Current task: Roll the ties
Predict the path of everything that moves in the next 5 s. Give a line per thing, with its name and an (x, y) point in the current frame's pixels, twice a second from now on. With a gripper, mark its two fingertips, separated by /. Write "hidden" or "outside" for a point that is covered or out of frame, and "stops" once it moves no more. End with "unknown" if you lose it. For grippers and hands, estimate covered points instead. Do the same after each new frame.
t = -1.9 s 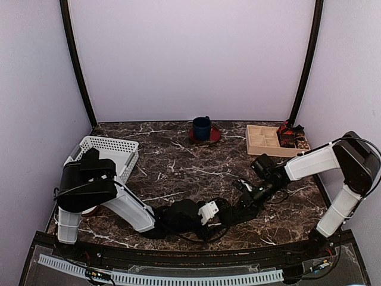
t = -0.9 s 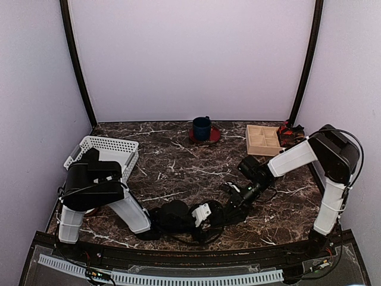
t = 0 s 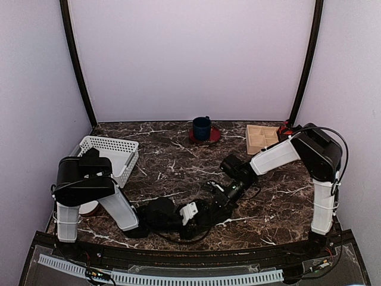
black tie: (214, 216) (214, 214) (213, 215) (212, 216) (211, 216) (216, 214) stops
robot's left gripper: (205, 214)/(210, 228) (205, 215)/(210, 225) (206, 216)/(210, 225) (202, 214)/(210, 231) (208, 211)/(216, 227) (211, 214)/(216, 221) (212, 214)/(218, 222) (210, 212)/(218, 227) (212, 209)/(221, 227) (217, 211)/(221, 220) (216, 215)/(219, 222)
robot's right gripper: (210, 218)/(210, 218) (210, 208)/(215, 209) (206, 214)/(210, 214) (211, 216)/(211, 216) (214, 215)/(214, 215) (215, 207)/(221, 208) (212, 214)/(217, 215) (217, 215)/(217, 215) (226, 216)/(226, 216) (226, 216)/(226, 216) (224, 203)/(233, 209)

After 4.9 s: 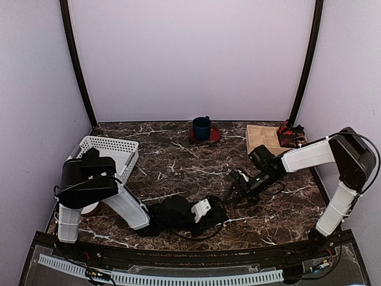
black tie: (219, 214) (219, 214) (217, 214) (215, 214) (217, 200) (243, 152) (263, 119) (268, 124) (267, 128) (269, 130) (270, 132)
robot's left gripper: (216, 215)/(219, 222) (216, 215)/(219, 222) (215, 215)/(219, 223) (212, 212)/(219, 226) (200, 206)/(210, 225) (188, 196)/(203, 217) (178, 187)/(196, 206) (169, 187)/(188, 205) (166, 188)/(185, 206) stops
robot's right gripper: (224, 203)/(234, 208) (220, 213)/(225, 217) (217, 212)/(221, 216) (218, 213)/(218, 213) (219, 203)/(219, 203) (244, 150)/(245, 150) (269, 113)/(269, 113) (275, 124)/(275, 124) (269, 126)/(270, 126) (271, 129)/(271, 129) (272, 130)/(272, 130)

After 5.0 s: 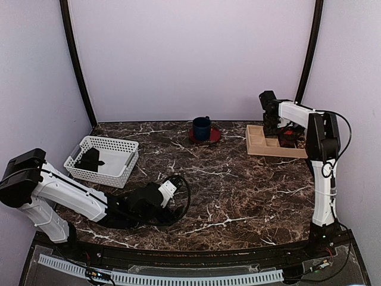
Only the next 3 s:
robot's left gripper: (164, 188)/(183, 206) (163, 188)/(182, 207) (163, 188)/(182, 207) (162, 184)/(182, 202) (146, 153)/(168, 160) (157, 163)/(178, 169) (155, 179)/(176, 182)
robot's right gripper: (272, 130)/(272, 130) (271, 131)/(272, 138) (271, 124)/(273, 137) (268, 111)/(273, 130) (264, 91)/(278, 110) (258, 132)/(275, 143) (252, 166)/(269, 173)

